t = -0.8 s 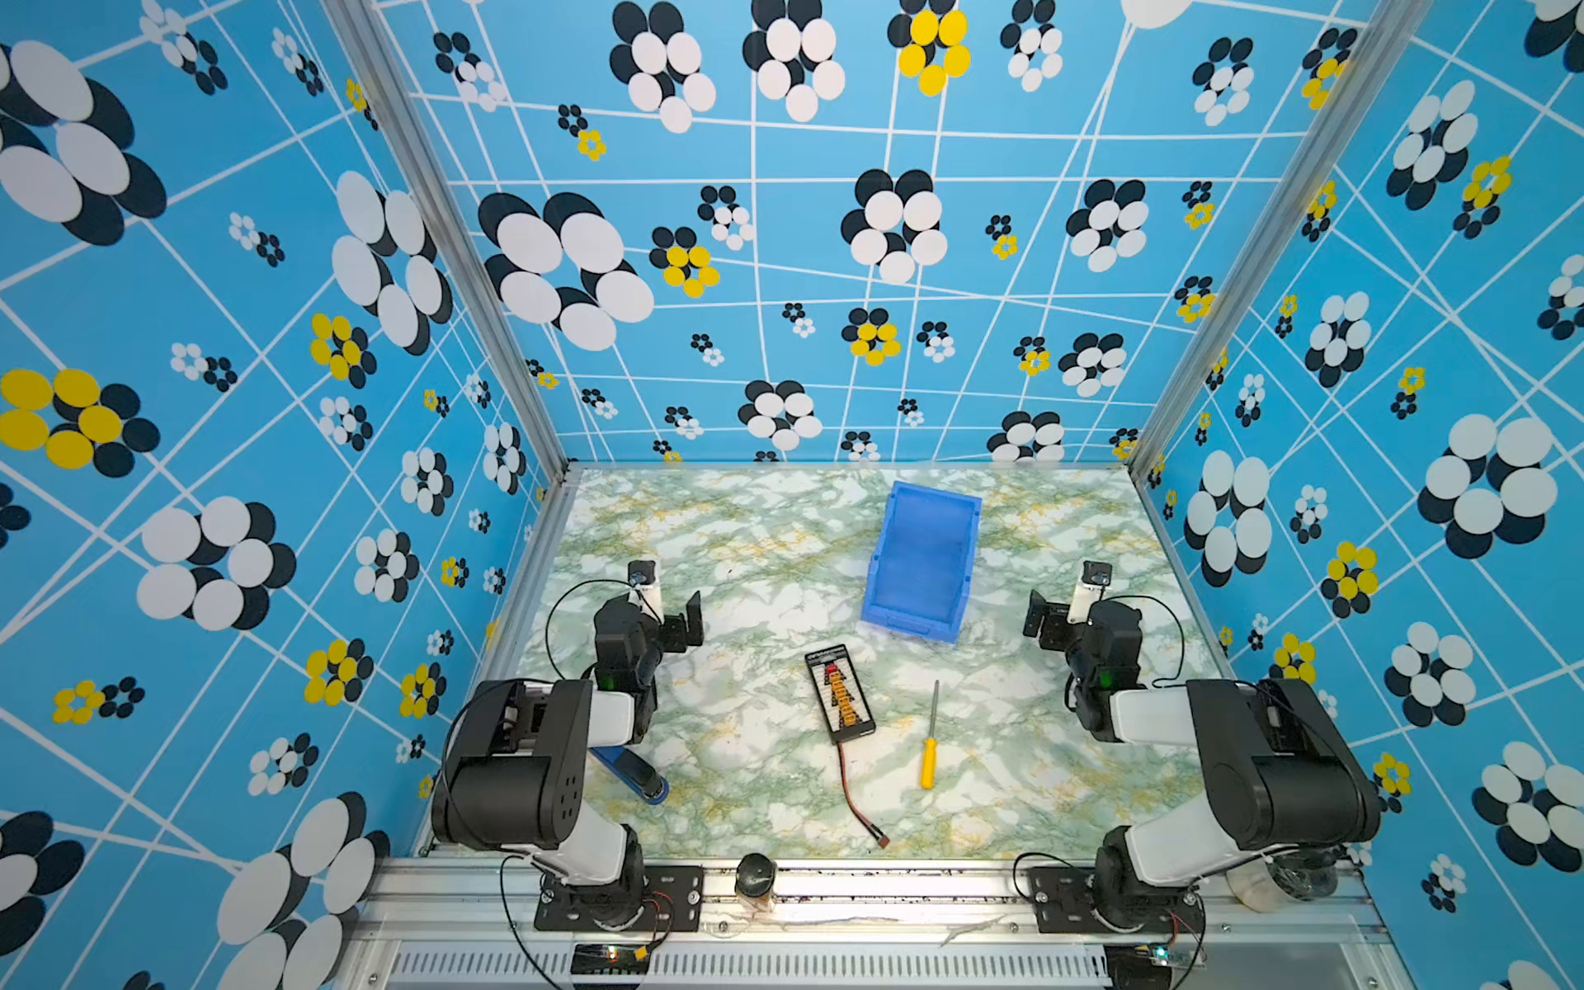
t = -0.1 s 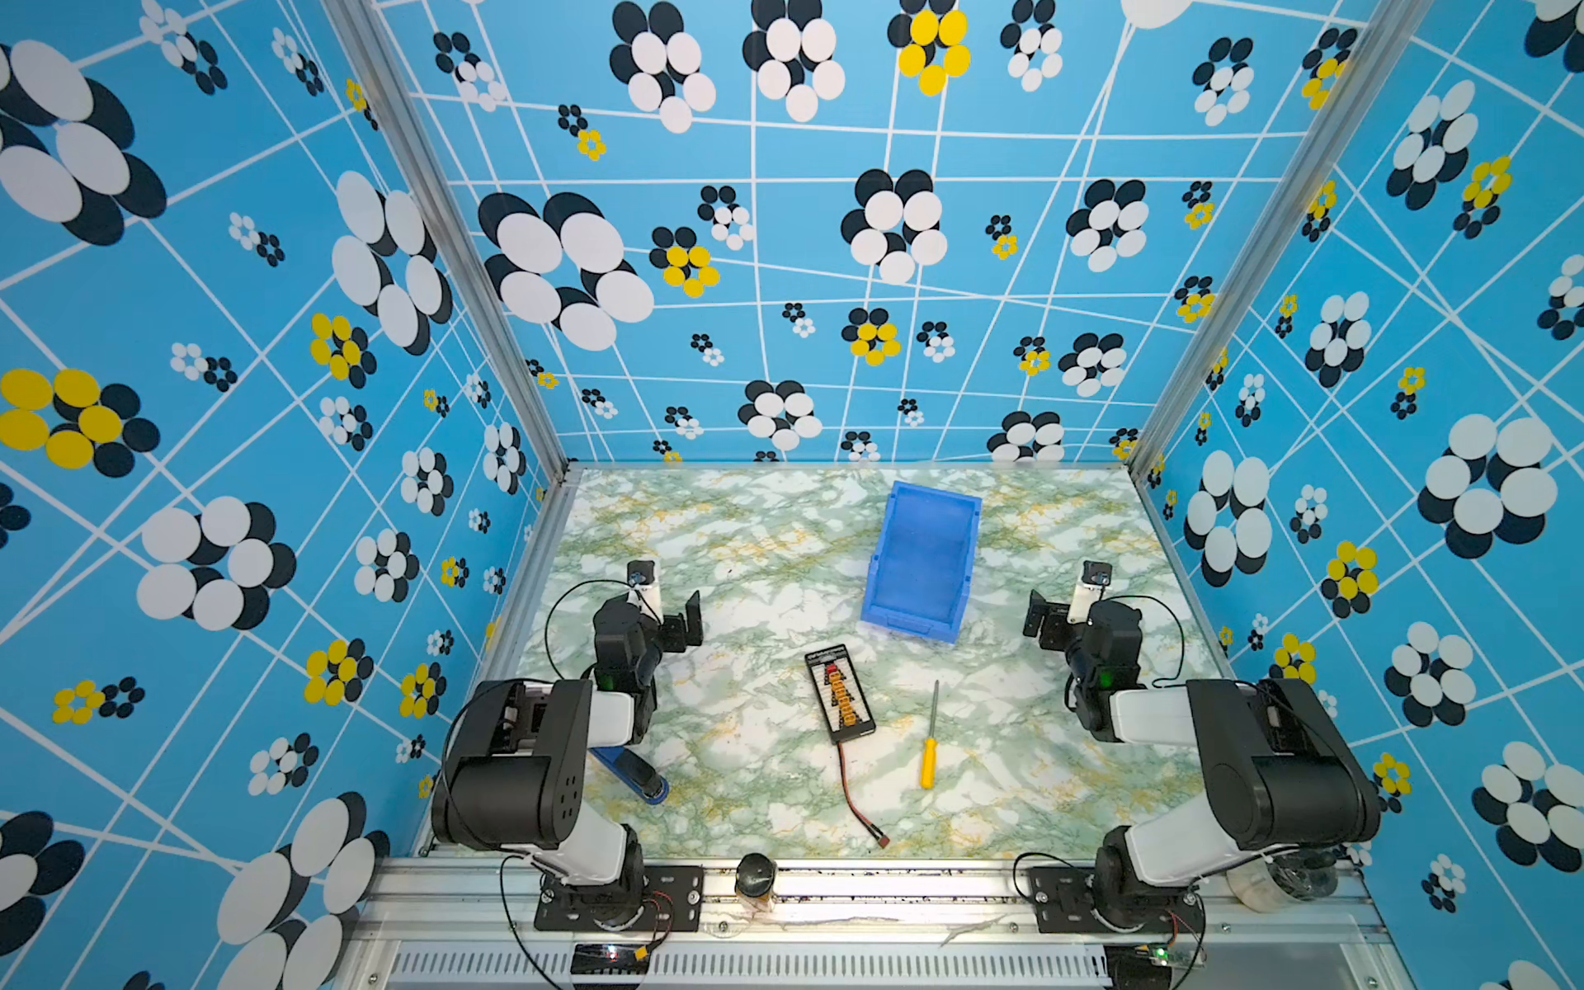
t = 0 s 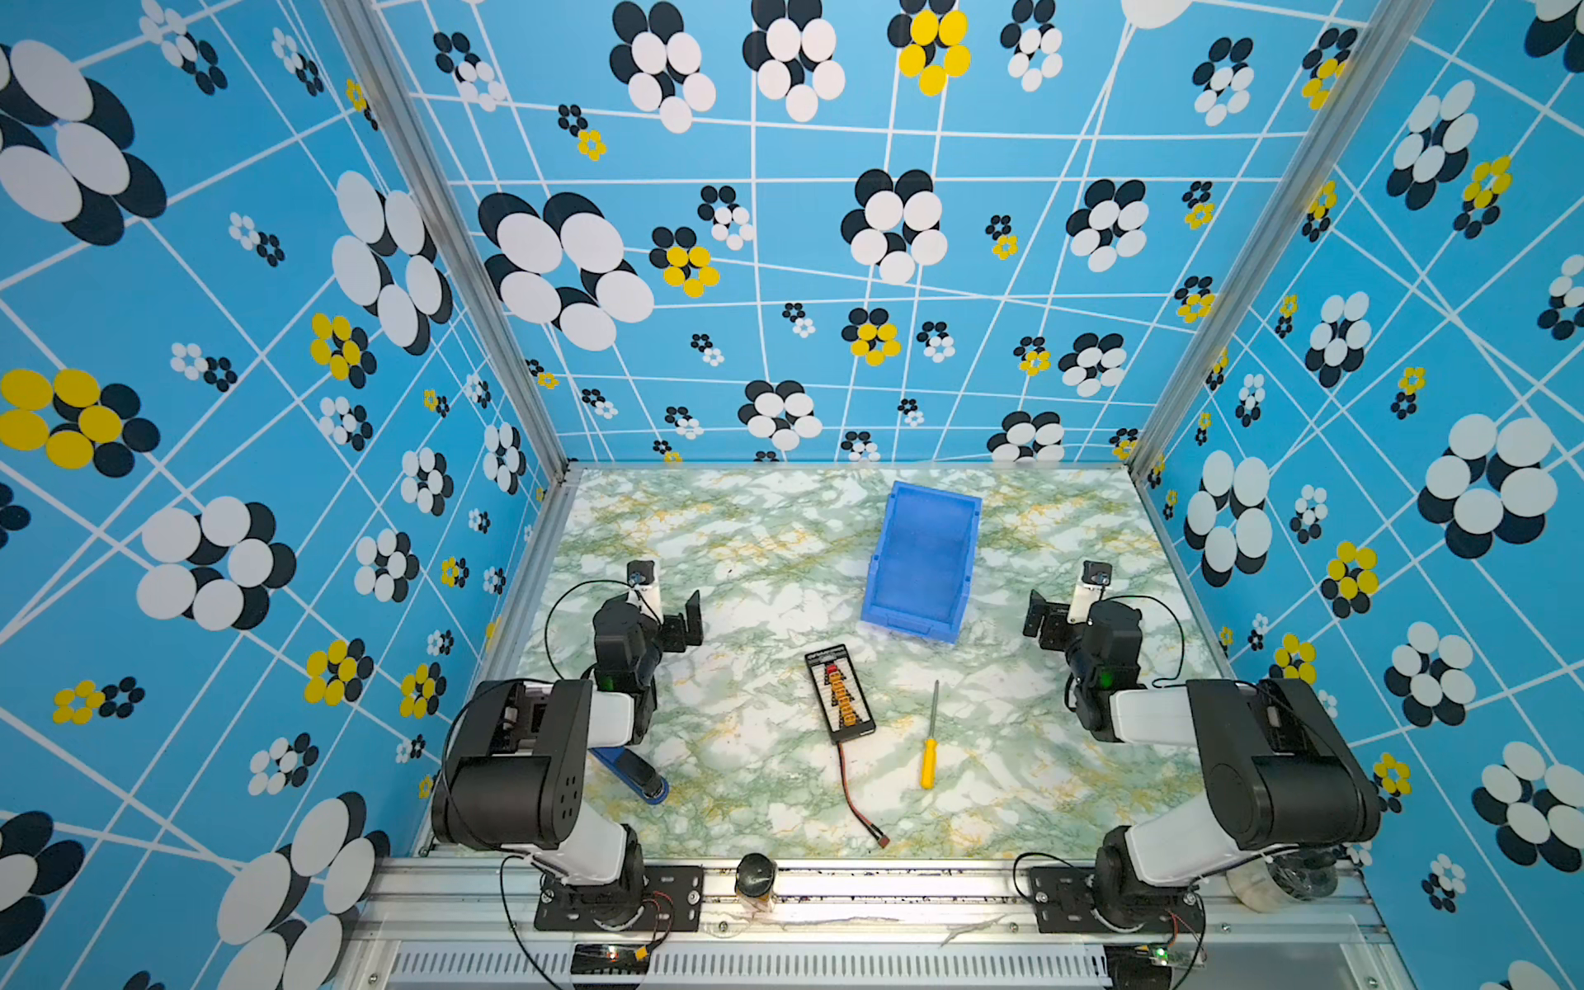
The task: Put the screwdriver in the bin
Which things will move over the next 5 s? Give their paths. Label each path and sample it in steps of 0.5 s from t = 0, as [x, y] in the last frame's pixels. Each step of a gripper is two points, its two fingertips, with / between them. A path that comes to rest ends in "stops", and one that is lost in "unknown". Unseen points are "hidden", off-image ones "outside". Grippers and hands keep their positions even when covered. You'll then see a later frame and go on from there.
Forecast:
yellow-handled screwdriver: [931, 740] [931, 740] [931, 740] [931, 740] [931, 740] [931, 740] [931, 740] [933, 740] [935, 742] [930, 719] [920, 657]
left gripper: [698, 594]/[700, 639] [700, 592]/[702, 639] [705, 596]/[704, 644] [709, 588]/[703, 636] [701, 563]/[693, 609] [694, 544]/[684, 590] stops
right gripper: [1032, 592]/[1025, 634] [1032, 592]/[1025, 634] [1051, 573]/[1039, 612] [1051, 566]/[1036, 605] [980, 629]/[975, 673] [922, 692]/[927, 739] [910, 730]/[937, 751] [918, 747]/[945, 754] [925, 756]/[947, 757] [920, 735]/[942, 737] [910, 668]/[932, 671]

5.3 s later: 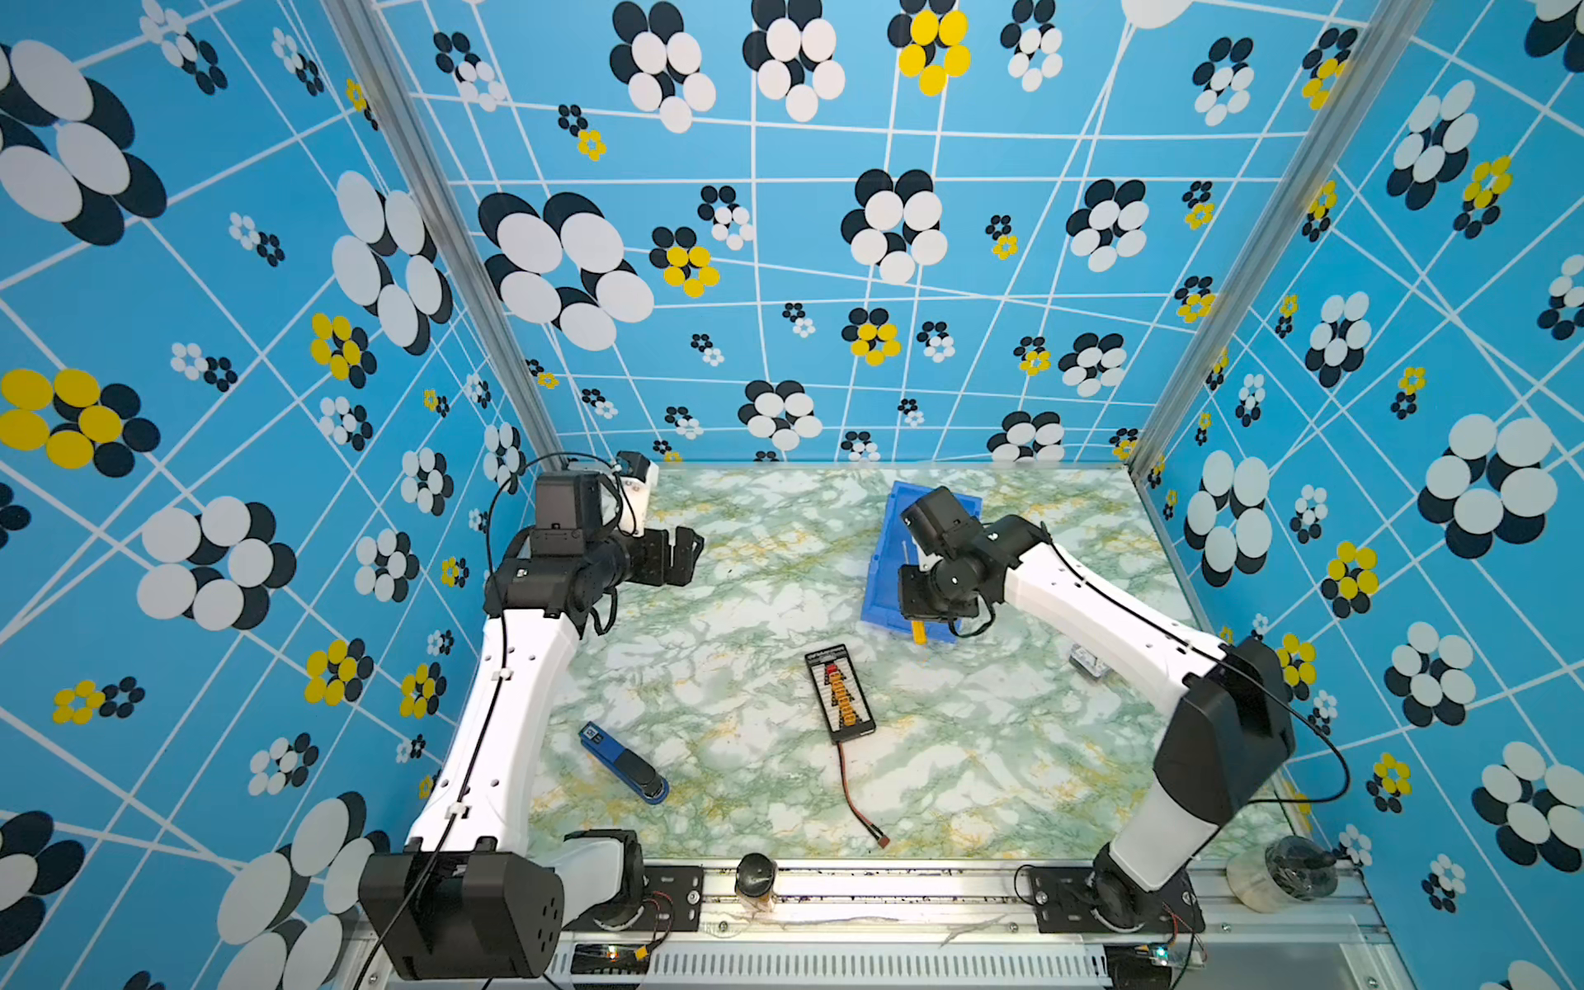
yellow-handled screwdriver: [913, 604] [904, 557] [905, 569] stops
left gripper: [700, 535]/[688, 582] [701, 536]/[689, 585] [705, 541]/[690, 588] [706, 545]/[690, 592] [707, 549]/[690, 595] [688, 547]/[680, 592] [659, 549]/[663, 593] [666, 574]/[672, 618] [688, 596]/[690, 643] stops
right gripper: [903, 609]/[926, 611] [894, 560]/[916, 562] [895, 573]/[918, 576] [890, 579]/[916, 582] [896, 544]/[915, 563] [924, 505]/[927, 546] [967, 538]/[968, 580] [1010, 569]/[1008, 608] [1043, 582]/[1036, 620] [1032, 604]/[1025, 644] [1032, 596]/[1025, 636]

